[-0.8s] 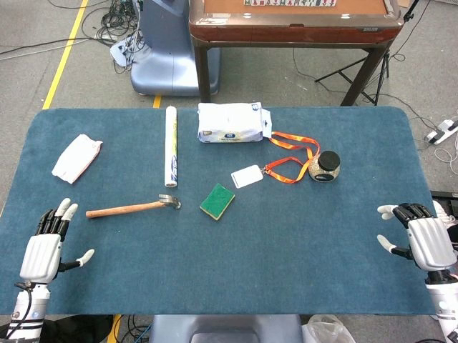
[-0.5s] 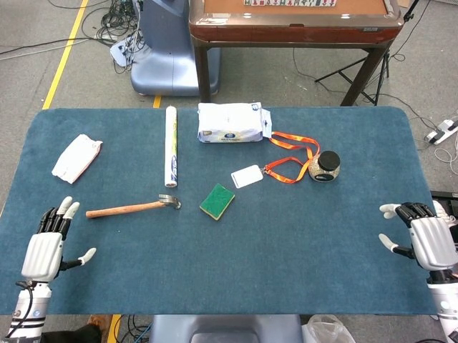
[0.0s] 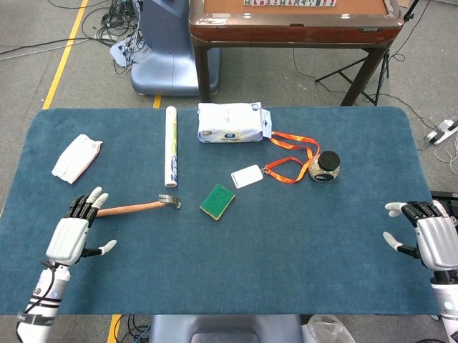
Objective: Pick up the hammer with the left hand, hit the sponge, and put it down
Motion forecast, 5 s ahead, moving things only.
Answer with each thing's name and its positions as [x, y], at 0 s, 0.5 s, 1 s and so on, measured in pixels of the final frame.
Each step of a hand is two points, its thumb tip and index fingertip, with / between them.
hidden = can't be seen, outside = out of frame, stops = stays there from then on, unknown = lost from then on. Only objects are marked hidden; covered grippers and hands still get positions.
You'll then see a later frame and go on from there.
left robot hand: [115, 242]/[107, 194] [139, 231]/[140, 194] [142, 221]/[142, 194] [140, 218]/[140, 194] [144, 217]/[143, 196] [147, 216]/[147, 198] [149, 214]/[150, 200] [151, 212]/[151, 202] [151, 210]/[151, 202] [152, 206]/[150, 200] [155, 204]/[153, 198]

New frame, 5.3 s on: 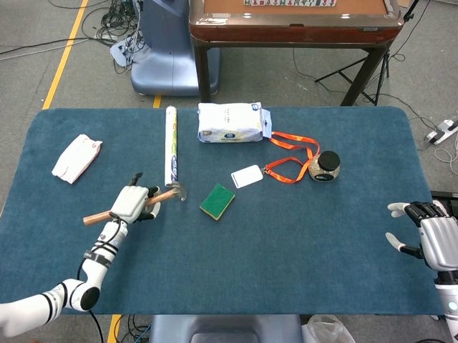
wooden-handled claw hammer: [137, 204] [147, 203] [165, 203] [171, 205] [170, 204] [169, 201] [166, 203] [162, 202] [152, 204] [141, 212] [141, 221]
left robot hand: [159, 204]/[156, 198] [168, 204]/[167, 198] [183, 204]/[185, 198] [190, 208]/[192, 201] [190, 207]/[192, 201] [189, 204]/[191, 197] [186, 206]/[188, 198] [183, 204]/[184, 198] [172, 205]/[174, 196] [161, 211]/[163, 198] [149, 213]/[150, 180]

